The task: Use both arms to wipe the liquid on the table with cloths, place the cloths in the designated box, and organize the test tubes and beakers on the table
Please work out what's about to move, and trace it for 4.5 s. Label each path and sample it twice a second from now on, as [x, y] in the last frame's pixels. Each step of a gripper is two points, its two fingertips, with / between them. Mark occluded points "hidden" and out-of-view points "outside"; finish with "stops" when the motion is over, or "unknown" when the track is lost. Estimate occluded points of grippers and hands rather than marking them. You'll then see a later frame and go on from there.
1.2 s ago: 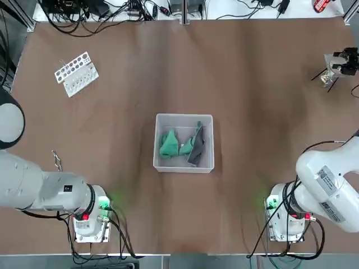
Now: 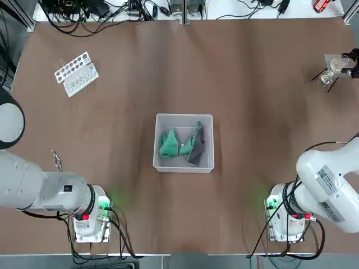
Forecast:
right gripper: [342, 55]/[342, 71] [343, 51]/[344, 66] [337, 41]/[340, 55] [313, 20]/[317, 31] [290, 7]/[293, 17] [275, 3]/[279, 10] outside outside outside outside

